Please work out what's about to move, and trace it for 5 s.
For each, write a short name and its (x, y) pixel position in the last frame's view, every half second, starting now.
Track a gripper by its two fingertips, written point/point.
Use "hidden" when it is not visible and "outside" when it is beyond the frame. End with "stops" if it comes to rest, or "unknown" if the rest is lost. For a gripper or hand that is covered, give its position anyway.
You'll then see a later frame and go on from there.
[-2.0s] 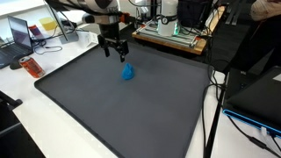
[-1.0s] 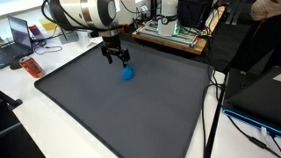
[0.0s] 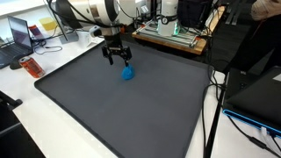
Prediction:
gripper: (113, 64)/(127, 66) (121, 66)/(134, 66) (118, 66)/(131, 66) (115, 67)/(128, 66) (116, 68)/(128, 67) (107, 67)/(118, 67) (111, 67)/(123, 67) (114, 64)/(125, 63) (117, 57)/(127, 58) (125, 53)/(135, 57) (130, 47)/(136, 56)

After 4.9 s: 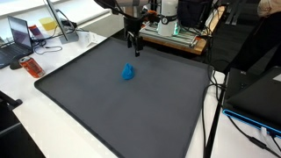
gripper: (130, 48)/(137, 56) (131, 48)/(134, 58) (129, 51)/(132, 60) (129, 58)/(133, 68) (128, 64)/(132, 74) (129, 65)/(133, 76) (129, 68)/(132, 76) (130, 71)/(132, 74) (131, 72)/(131, 73) (130, 67)/(132, 73) (130, 57)/(135, 68)

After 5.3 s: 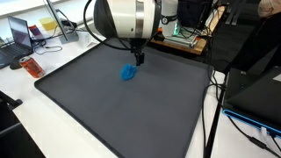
gripper: (133, 53)/(138, 65) (135, 53)/(139, 65) (132, 49)/(135, 62) (133, 51)/(134, 64) (137, 56)/(135, 68) (140, 58)/(135, 70) (138, 57)/(131, 68) (137, 56)/(130, 67) (131, 58)/(125, 68) (127, 54)/(122, 65) (123, 49)/(120, 60)

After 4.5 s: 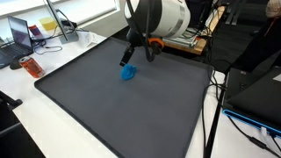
gripper: (126, 54)/(122, 65) (123, 49)/(120, 60) (124, 45)/(125, 56) (123, 44)/(127, 54) (119, 43)/(125, 51) (118, 48)/(126, 53) (117, 56)/(125, 59) (115, 63)/(124, 65) (114, 65)/(124, 67) (115, 66)/(126, 67) (117, 66)/(129, 66)

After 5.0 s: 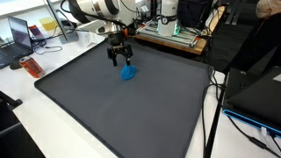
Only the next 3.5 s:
gripper: (117, 66)/(129, 66) (117, 67)/(130, 66) (125, 65)/(139, 62) (121, 61)/(134, 58) (120, 57)/(134, 54) (126, 53)/(140, 51) (134, 49)/(149, 49) (129, 45)/(142, 48)

